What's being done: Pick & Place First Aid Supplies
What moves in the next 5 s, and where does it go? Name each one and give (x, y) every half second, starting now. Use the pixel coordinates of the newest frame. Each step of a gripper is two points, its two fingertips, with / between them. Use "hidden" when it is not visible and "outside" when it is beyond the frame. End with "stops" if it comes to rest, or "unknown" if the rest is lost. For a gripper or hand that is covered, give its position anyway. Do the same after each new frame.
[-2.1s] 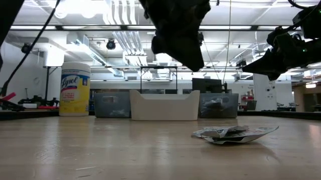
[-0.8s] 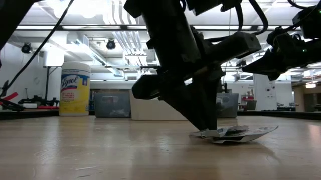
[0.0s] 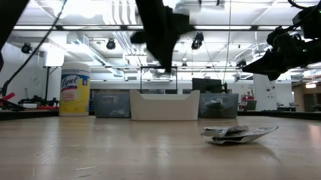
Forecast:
flat white sachet: (219, 129) (219, 129) (219, 129) (219, 129) (218, 129) (213, 128) (195, 126) (190, 126) (196, 126) (195, 127) (185, 126)
robot's left gripper: (170, 70)/(170, 70) (161, 99)/(162, 99) (180, 83)/(184, 81) (214, 90)/(217, 90) (215, 132)/(219, 133) (210, 132)/(210, 132) (181, 128)/(181, 128) (186, 118)/(189, 119) (188, 121)/(193, 122) (175, 153)/(180, 155) (169, 159)/(169, 159)

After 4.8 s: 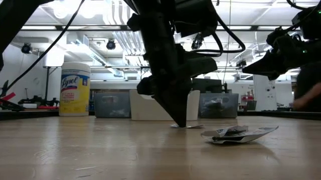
flat white sachet: (187, 127) (181, 125) (180, 125) (178, 125) (181, 124) (187, 124) (166, 124) (128, 124) stops
robot's left gripper: (169, 160)/(169, 160) (172, 133)/(173, 133) (189, 103)/(194, 102) (181, 109)/(189, 107) (170, 133)/(178, 132) (163, 153)/(166, 153) (152, 162)/(153, 162) (125, 123)/(125, 123) (137, 100)/(139, 99) (115, 58)/(116, 57) (85, 55)/(85, 54)
robot's right gripper: (242, 72)/(242, 72) (242, 72)/(242, 72) (242, 72)/(242, 72) (242, 72)/(242, 72) (242, 72)/(242, 72) (242, 72)/(242, 72) (242, 71)/(242, 71) (241, 69)/(241, 69) (245, 49)/(245, 49) (232, 22)/(232, 23) (168, 34)/(168, 35)

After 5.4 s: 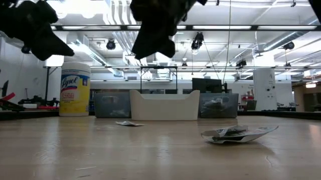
flat white sachet: (129, 123) (129, 123) (129, 123) (139, 123) (167, 123) hidden hidden hidden hidden hidden hidden
robot's right gripper: (136, 51)/(138, 55) (117, 91)/(126, 97) (131, 114)/(139, 116) (150, 141)/(157, 140) (180, 136)/(180, 136) (166, 83)/(166, 83) (168, 86)/(168, 86) (181, 72)/(184, 77) (233, 54)/(221, 62) (238, 91)/(219, 96) (241, 111)/(218, 115)

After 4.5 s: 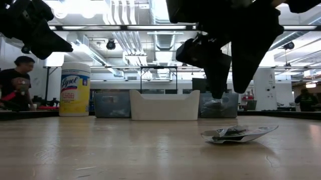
red and white sachet: (226, 132) (226, 132) (222, 129) (218, 106) (174, 85) hidden hidden hidden hidden hidden hidden
dark-printed white sachet: (246, 134) (246, 134) (246, 136) (256, 134) (258, 134) (258, 134) (258, 134) (258, 134) (258, 134) (263, 132) (259, 130)
white sachet with red label: (241, 138) (241, 138) (243, 139) (255, 138) (258, 138) (258, 138) (258, 138) (258, 138) (258, 138) (267, 136) (261, 136)
robot's right gripper: (238, 91)/(219, 96) (241, 111)/(218, 115) (243, 137)/(225, 137) (239, 130)/(237, 130) (166, 78)/(166, 78) (174, 95)/(174, 94) (200, 71)/(198, 79) (241, 97)/(228, 100) (278, 110)/(257, 116) (285, 142)/(269, 142) (268, 146)/(265, 146)

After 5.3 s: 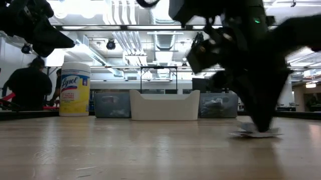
dark-printed white sachet: (258, 128) (174, 62) (179, 86) hidden hidden hidden hidden hidden hidden hidden hidden
white sachet with red label: (256, 134) (242, 134) (242, 134) (242, 134) (242, 134) (240, 133) (237, 131) (193, 96) (171, 78) hidden hidden
robot's right gripper: (265, 133)/(264, 133) (184, 68)/(184, 68) (176, 90)/(176, 90) (181, 56)/(180, 61) (216, 67)/(212, 77) (238, 124)/(233, 126) (240, 153)/(239, 152) (182, 73)/(182, 73) (167, 82)/(167, 82) (170, 76)/(170, 76) (177, 47)/(177, 48)

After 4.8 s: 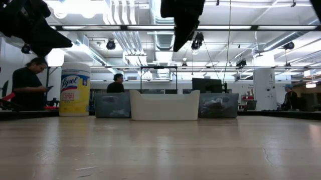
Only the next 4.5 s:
robot's left gripper: (73, 48)/(72, 46) (73, 45)/(73, 43) (74, 46)/(74, 44) (74, 46)/(73, 44) (74, 58)/(73, 56) (74, 61)/(73, 59) stops
robot's right gripper: (175, 53)/(175, 54) (205, 53)/(206, 56) (220, 39)/(220, 43) (240, 34)/(238, 37) (244, 49)/(242, 52) stops

